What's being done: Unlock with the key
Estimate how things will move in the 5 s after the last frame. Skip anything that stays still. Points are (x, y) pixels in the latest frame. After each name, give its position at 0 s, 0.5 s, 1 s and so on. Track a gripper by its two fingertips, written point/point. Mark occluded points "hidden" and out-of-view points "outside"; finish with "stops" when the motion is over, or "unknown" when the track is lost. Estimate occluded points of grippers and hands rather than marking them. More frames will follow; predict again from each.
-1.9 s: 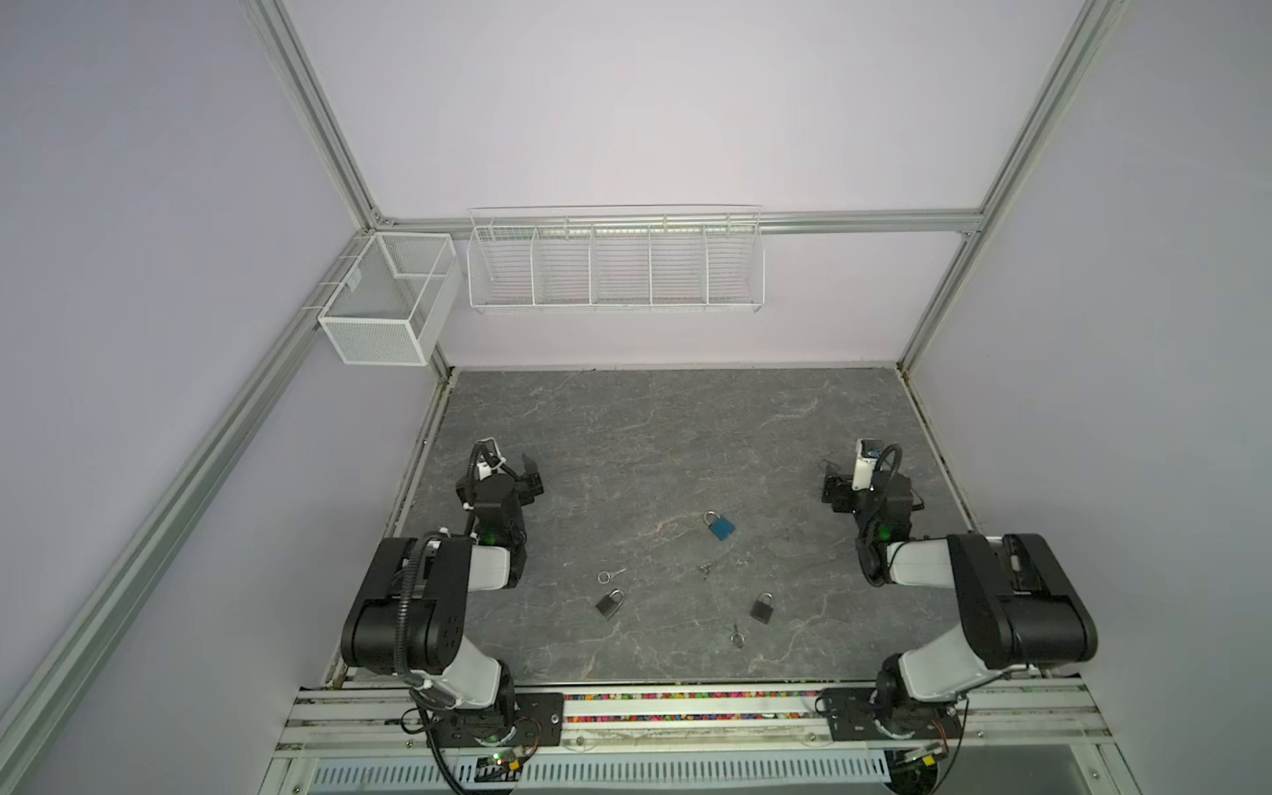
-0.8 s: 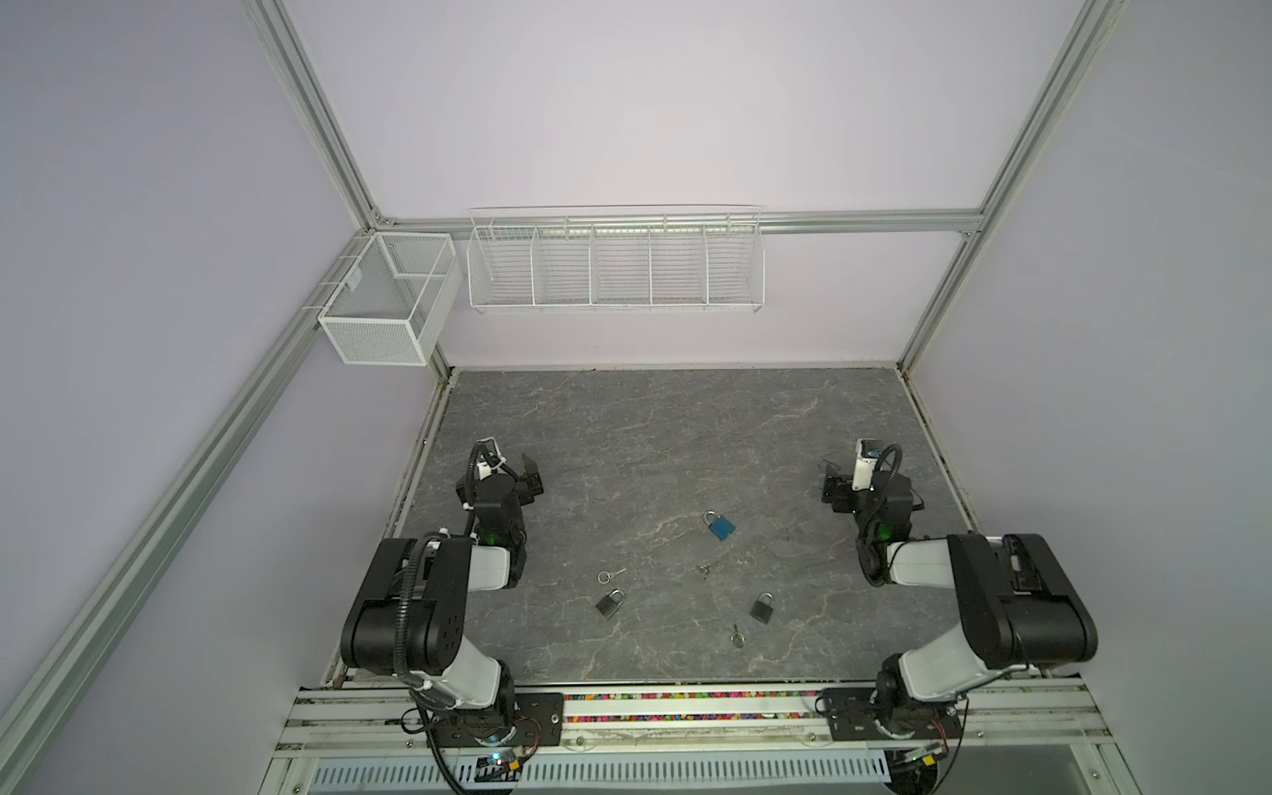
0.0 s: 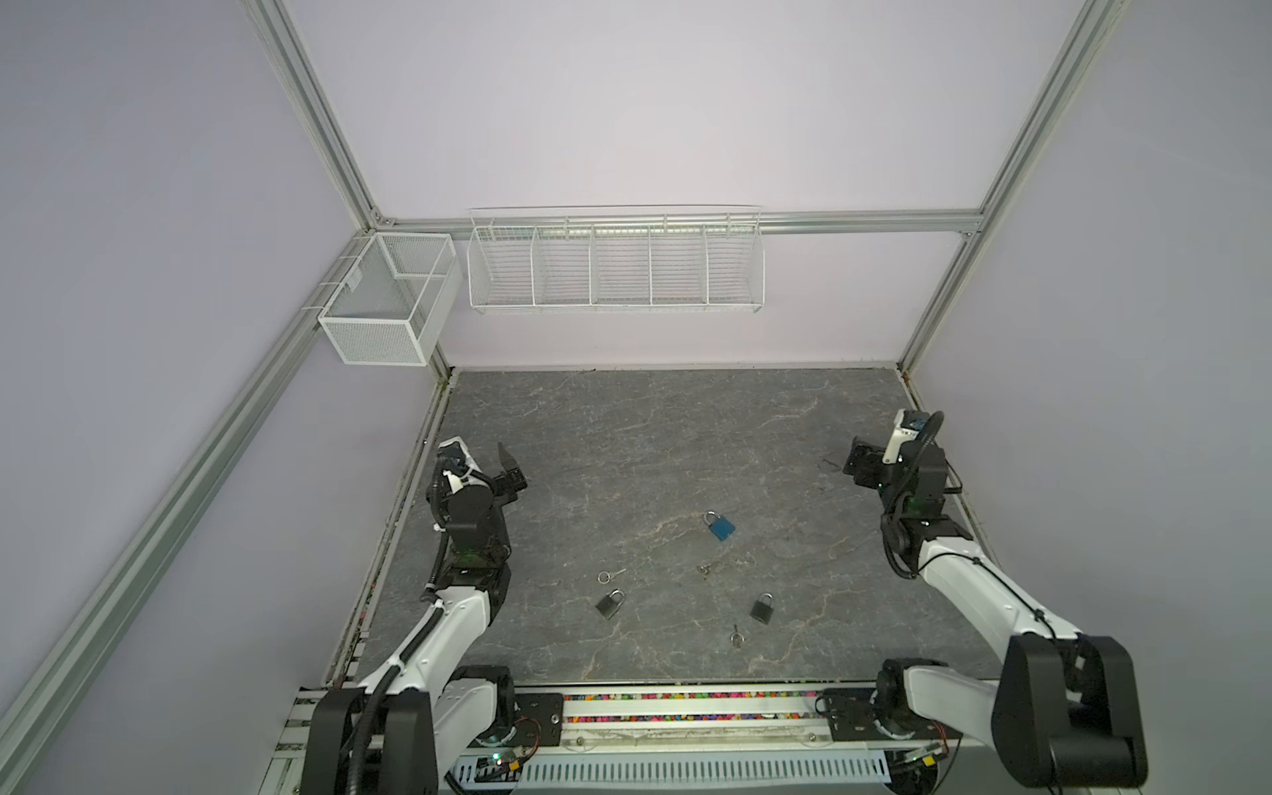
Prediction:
robot's left gripper: (446, 468)/(500, 447) (448, 489)/(493, 457) (490, 524)/(531, 492) (501, 557)/(542, 522) (490, 569)/(531, 528) (482, 575)/(521, 531) (479, 575)/(517, 530) (484, 574)/(521, 529) (491, 569)/(526, 526) stops
robot's right gripper: (855, 440)/(900, 450) (826, 472)/(865, 493) (707, 514)/(752, 518) (619, 561)/(666, 556) (593, 576)/(628, 570) (591, 581)/(620, 574) (594, 577)/(619, 571) (607, 576)/(631, 569) (627, 576)/(649, 569) (603, 581)/(624, 569) (607, 579)/(621, 566)

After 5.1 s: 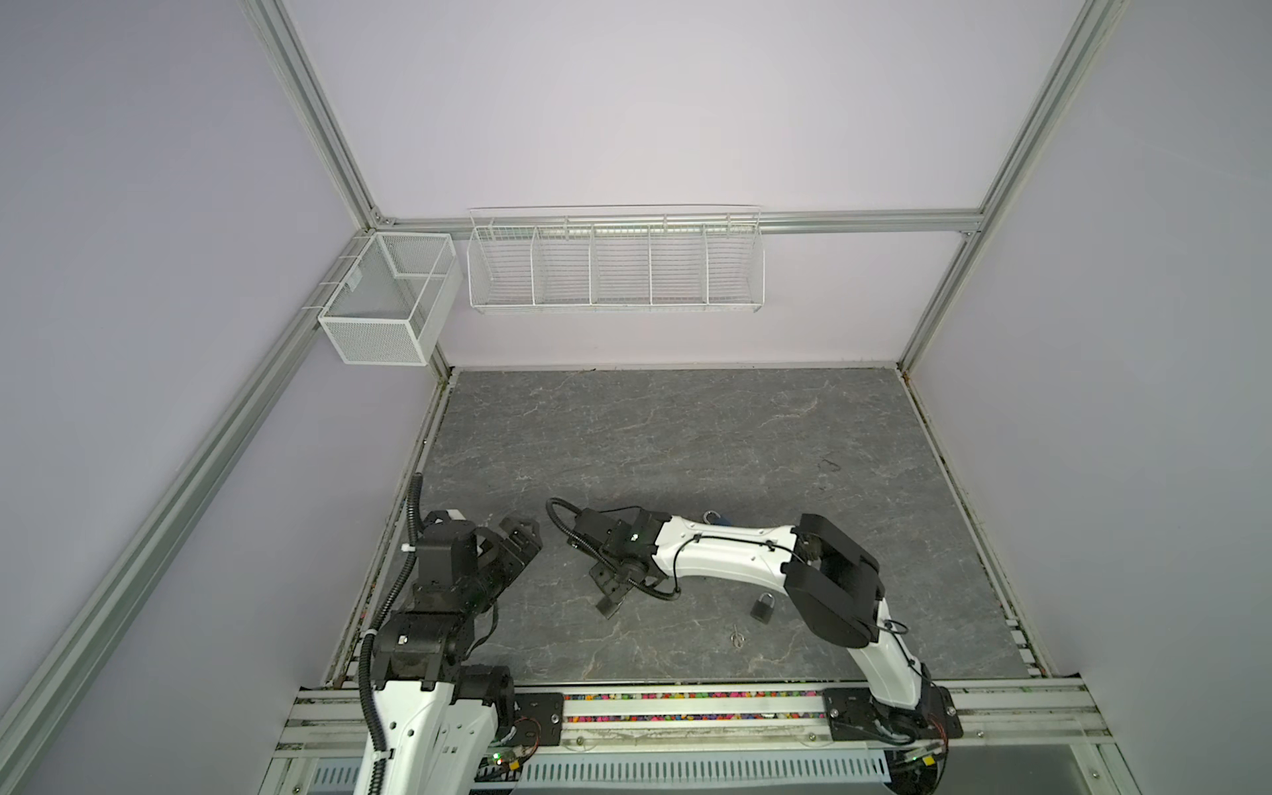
small silver key: (610, 574) hidden hidden hidden hidden hidden (677, 461) (681, 473) (686, 477) (694, 467) (690, 493)
robot's left gripper: (499, 567)/(534, 525) (500, 566)/(535, 524) (501, 563)/(535, 521) (519, 551)/(548, 511) (589, 494)/(615, 468) (617, 453)/(640, 452) (656, 471)/(676, 499) (689, 483)/(698, 499) (697, 493)/(699, 496) (697, 498)/(698, 500) (704, 501)/(705, 504)
robot's right gripper: (609, 578)/(622, 567) (617, 576)/(624, 570) (619, 573)/(621, 572) (630, 534)/(631, 533) (672, 488)/(673, 488) (683, 449)/(684, 450) (679, 452)/(681, 453) (683, 468)/(684, 469) (688, 469)/(690, 470) (696, 461)/(714, 460) (691, 490)/(704, 478)

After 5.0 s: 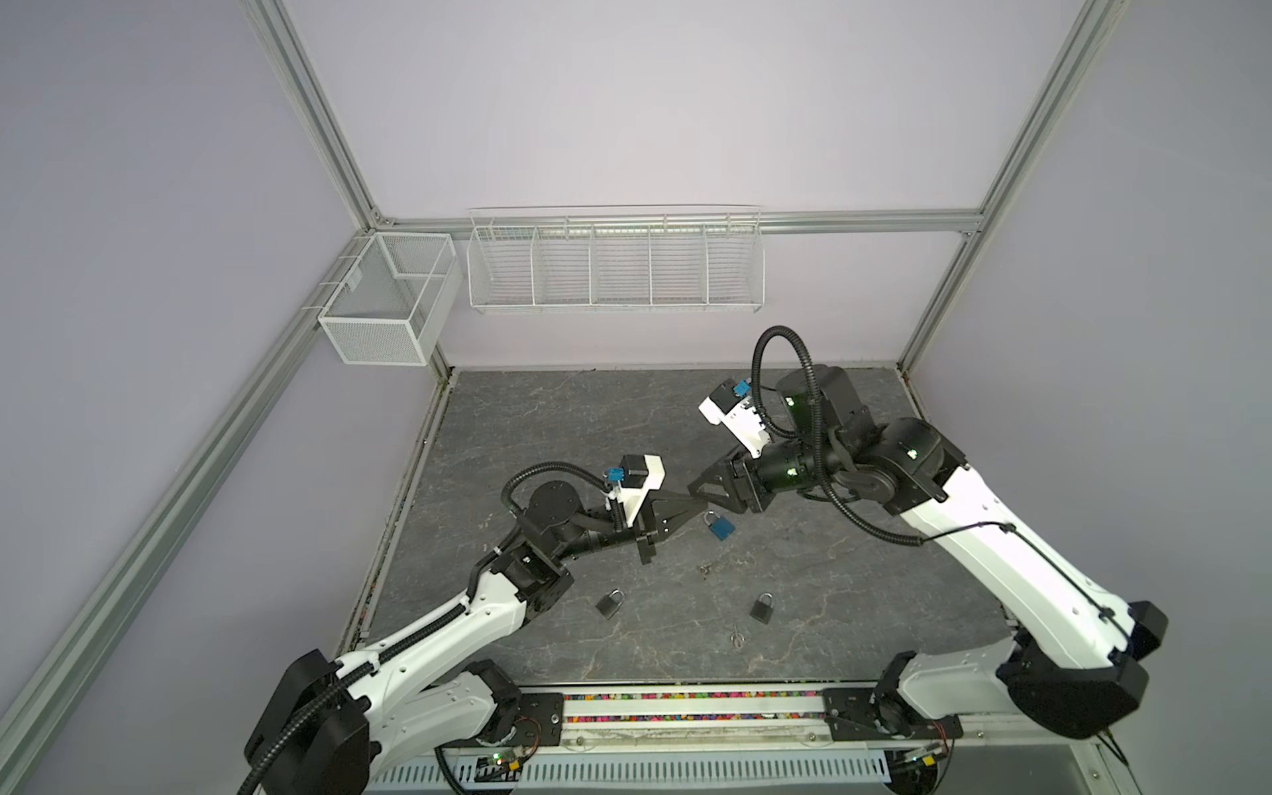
small silver key: (690, 493) (692, 499) (695, 497) (698, 491) (700, 475) (694, 455) (680, 447) (680, 445) (680, 443) (681, 446) (684, 457)
robot's left gripper: (704, 501)/(705, 504) (709, 502)/(710, 505) (711, 504)/(712, 507) (713, 503)/(714, 506) (680, 474)/(695, 500) (660, 453)/(670, 453) (661, 443)/(665, 440) (670, 437)/(671, 436) (672, 437)/(673, 436) (657, 418)/(658, 418) (669, 455)/(671, 455)
robot's right gripper: (691, 490)/(704, 478) (693, 499)/(700, 490) (698, 497)/(700, 492) (701, 494)/(702, 492) (713, 471)/(715, 469) (698, 448)/(699, 449) (682, 440)/(683, 441) (679, 437)/(681, 438) (680, 436)/(681, 437) (701, 423)/(719, 428) (702, 471)/(709, 461)

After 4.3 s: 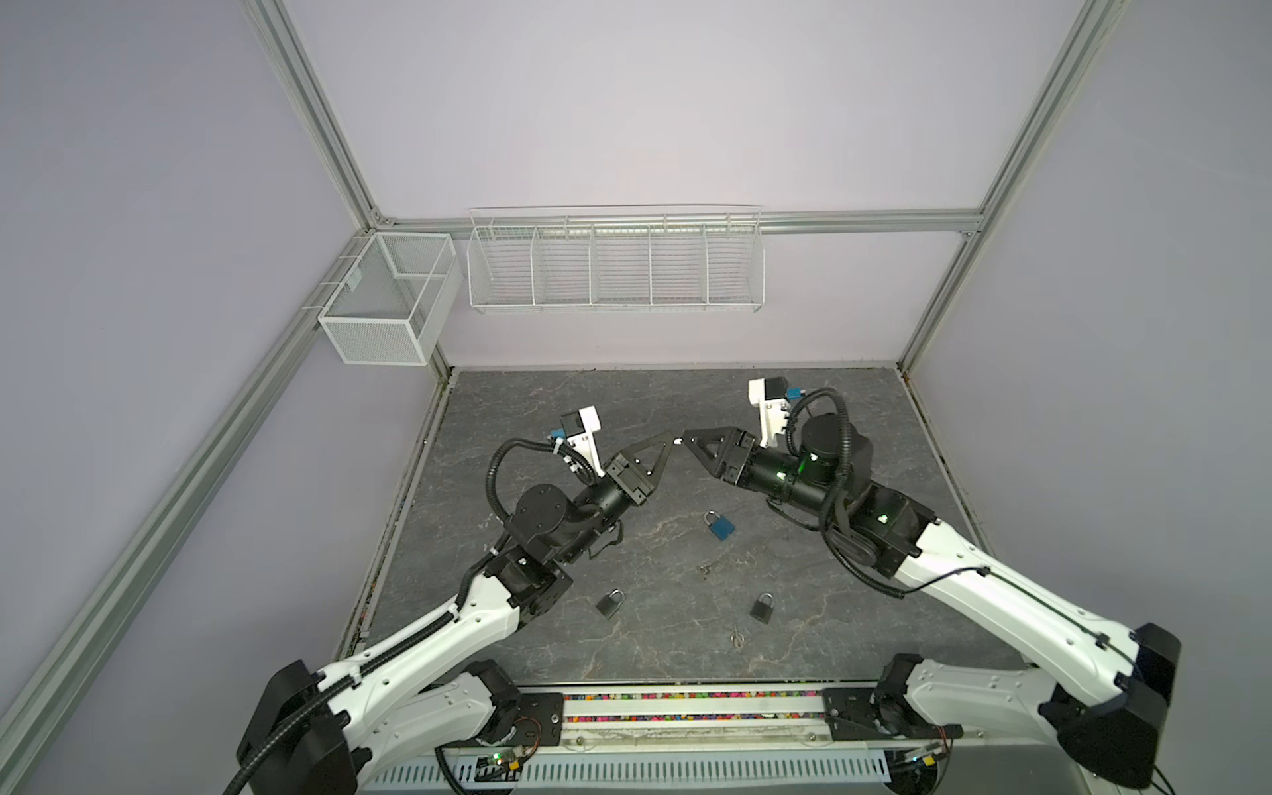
small silver key: (680, 441) (683, 453) (685, 464) (688, 473) stops
robot's left gripper: (670, 436)/(671, 435) (662, 438)/(664, 438) (680, 460)/(682, 461) (685, 465)/(686, 467) (684, 468)/(686, 469) (683, 468)/(685, 469) (684, 467)/(685, 469) (684, 468)/(686, 469) (684, 468)/(686, 469) (684, 468)/(686, 469) (648, 458)/(676, 470)
robot's right gripper: (684, 435)/(697, 441) (706, 446)/(718, 441) (695, 485)/(697, 470) (688, 492)/(689, 474) (686, 483)/(686, 472) (687, 488)/(686, 481) stops

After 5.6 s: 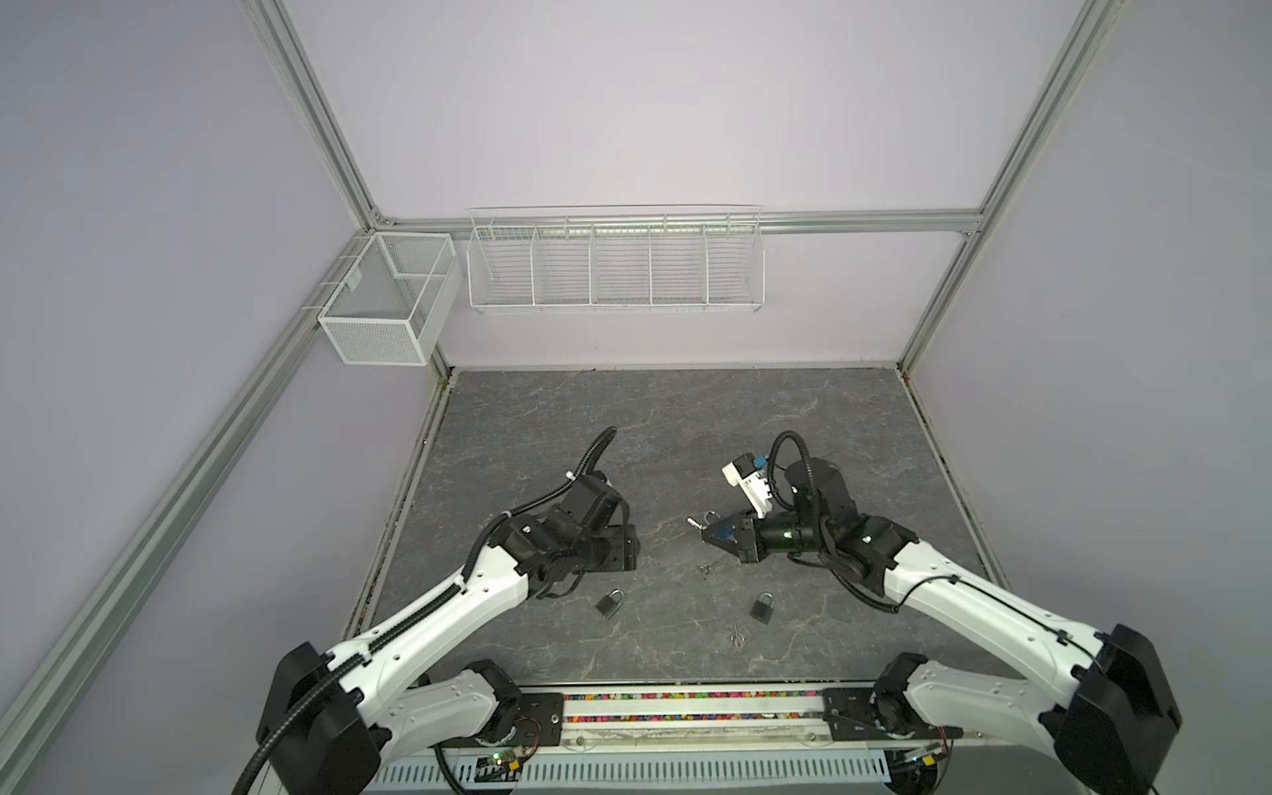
small silver key: (698, 525) (694, 541) (698, 537) (701, 537) (702, 541) (702, 549) (686, 555) (659, 558) (646, 556) (644, 555) (636, 553)
black padlock: (608, 602) (608, 602) hidden hidden hidden hidden hidden (638, 543) stops
robot's left gripper: (598, 548)/(638, 547) (596, 591)/(635, 588) (604, 602)/(640, 601) (606, 612)/(634, 611) (610, 609)/(631, 607) (612, 604)/(628, 602) (628, 561)/(641, 551) (629, 546)/(638, 533) (626, 547)/(634, 534) stops
robot's right gripper: (702, 535)/(703, 534) (698, 551)/(699, 551) (704, 549)/(705, 549) (705, 548)/(706, 547) (706, 550)/(707, 549) (707, 553)/(708, 553) (693, 571)/(694, 571) (664, 568)/(665, 567) (650, 565)/(651, 565) (647, 563)/(649, 563) (639, 558)/(641, 558)

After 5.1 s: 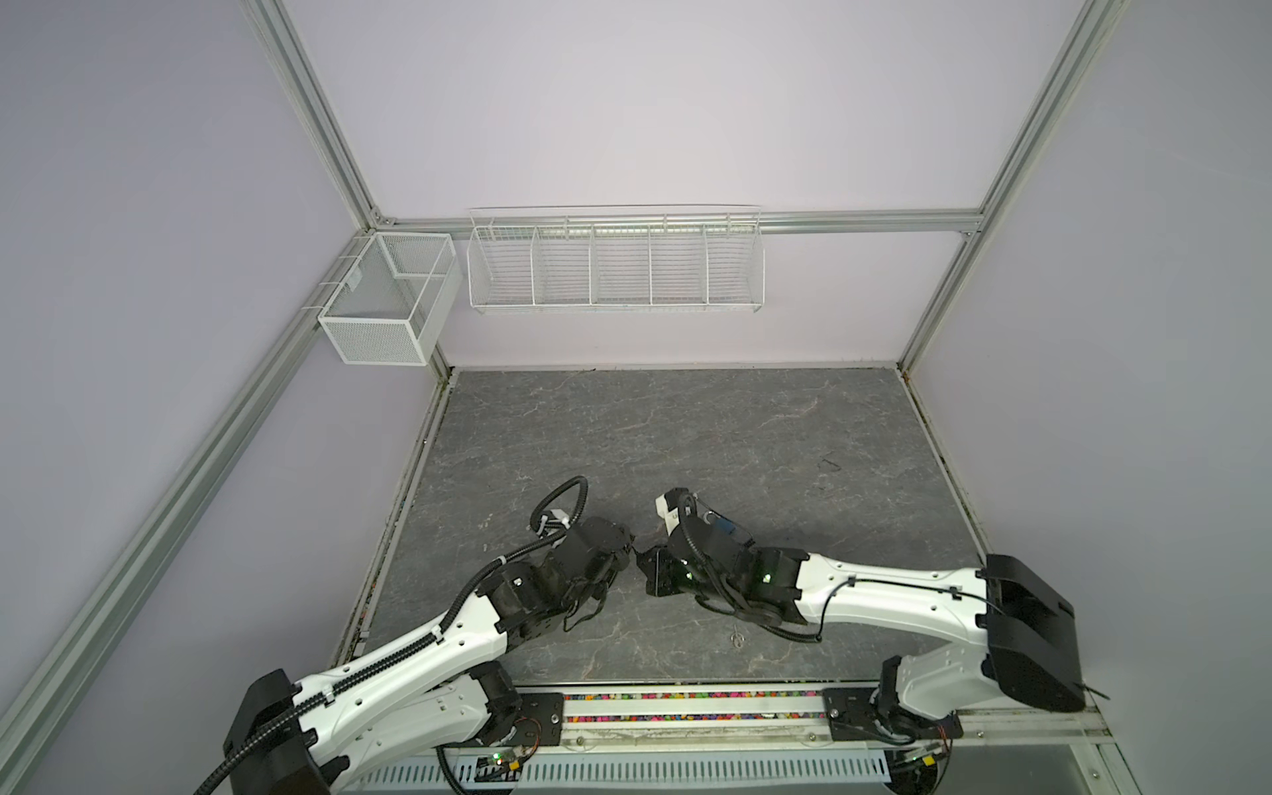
black padlock: (628, 541) (626, 535) (632, 529) (633, 530) (634, 530) (632, 529) (629, 526) (626, 522) (620, 517) (622, 507) (628, 495)
robot's left gripper: (619, 545)/(626, 531) (619, 539)/(625, 525) (624, 535)/(631, 521) (630, 533)/(638, 520) (629, 535)/(638, 523) (628, 535)/(636, 522) (631, 533)/(639, 520) (625, 532)/(631, 519) (622, 520)/(627, 508) (602, 515)/(612, 504) (617, 496)/(632, 496)
robot's right gripper: (638, 559)/(639, 559) (636, 554)/(638, 554) (641, 549)/(642, 549) (647, 549)/(648, 549) (644, 551)/(646, 551) (642, 550)/(644, 549) (643, 540)/(645, 540) (635, 539)/(636, 539) (632, 529)/(633, 529) (647, 520)/(669, 512) (648, 500)/(695, 476)

